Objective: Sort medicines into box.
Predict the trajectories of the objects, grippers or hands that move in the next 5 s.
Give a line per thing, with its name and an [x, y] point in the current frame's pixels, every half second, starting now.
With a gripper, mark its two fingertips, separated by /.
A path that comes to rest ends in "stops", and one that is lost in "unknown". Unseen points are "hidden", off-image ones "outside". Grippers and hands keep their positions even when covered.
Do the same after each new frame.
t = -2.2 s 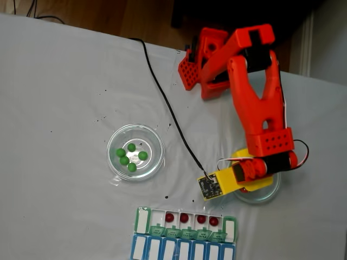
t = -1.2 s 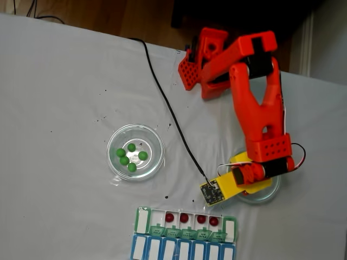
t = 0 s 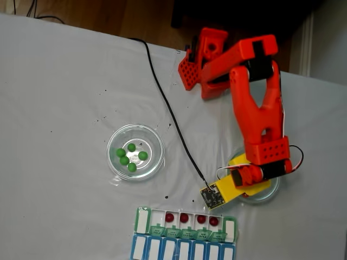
gripper: [241, 174]/[244, 181] [252, 164]/[255, 171] [246, 169]/[248, 177] [196, 188]/[197, 196] [168, 203]/[167, 211] [159, 209]/[159, 217] [160, 212]/[159, 219] [159, 211]/[159, 219] [159, 210]/[158, 218] [158, 211]/[157, 218] [157, 212]/[156, 219]

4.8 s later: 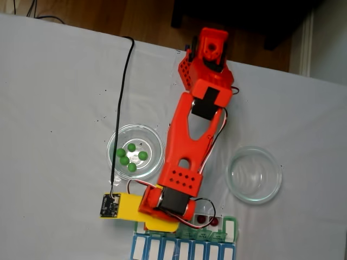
gripper: [157, 211]/[156, 218] [157, 213]/[156, 221] [160, 214]/[159, 222] [159, 215]/[158, 223] [158, 214]/[158, 222] [158, 214]/[158, 224] [158, 213]/[158, 225] [159, 213]/[159, 222] [156, 196]/[156, 205] [146, 163]/[147, 172] [144, 141]/[145, 151]

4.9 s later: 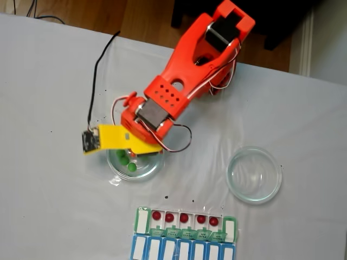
gripper: [145, 141]/[145, 149] [142, 144]/[142, 156] [140, 147]/[139, 161] [140, 151]/[140, 164] [141, 151]/[141, 164] [143, 151]/[143, 161] [143, 152]/[143, 159] [138, 147]/[138, 155] [163, 171]/[164, 179] [191, 194]/[194, 202] [204, 205]/[206, 212]

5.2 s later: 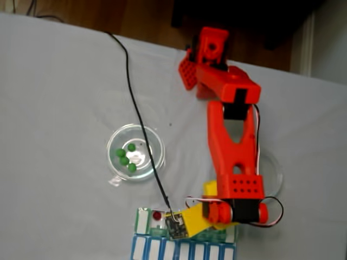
gripper: [210, 210]/[212, 217] [211, 218]/[213, 225] [215, 221]/[216, 228] [216, 222]/[217, 230] [215, 223]/[216, 231] [214, 223]/[215, 231] [212, 222]/[213, 232] [209, 220]/[211, 230] [186, 203]/[189, 212] [158, 173]/[161, 182] [135, 147]/[140, 156]

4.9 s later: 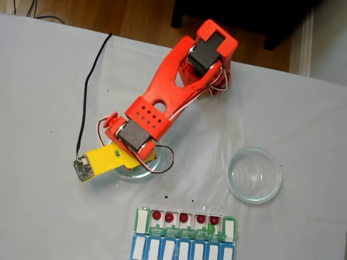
gripper: [137, 151]/[142, 159] [130, 139]/[136, 148] [130, 138]/[137, 149] [130, 141]/[137, 152] [130, 142]/[137, 154] [130, 142]/[137, 154] [130, 143]/[137, 154] [130, 143]/[137, 154] [130, 143]/[137, 154] [130, 144]/[136, 154] [130, 144]/[135, 152]

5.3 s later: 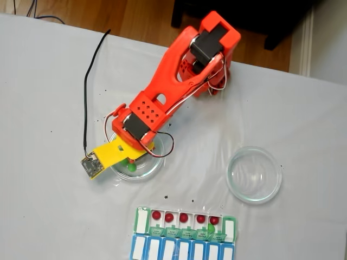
gripper: [130, 144]/[133, 151] [130, 144]/[133, 151] [134, 147]/[138, 154] [152, 163]/[156, 170] [187, 192]/[189, 200] [206, 210]/[207, 218] [202, 219]/[203, 226] [202, 222]/[202, 229] stops

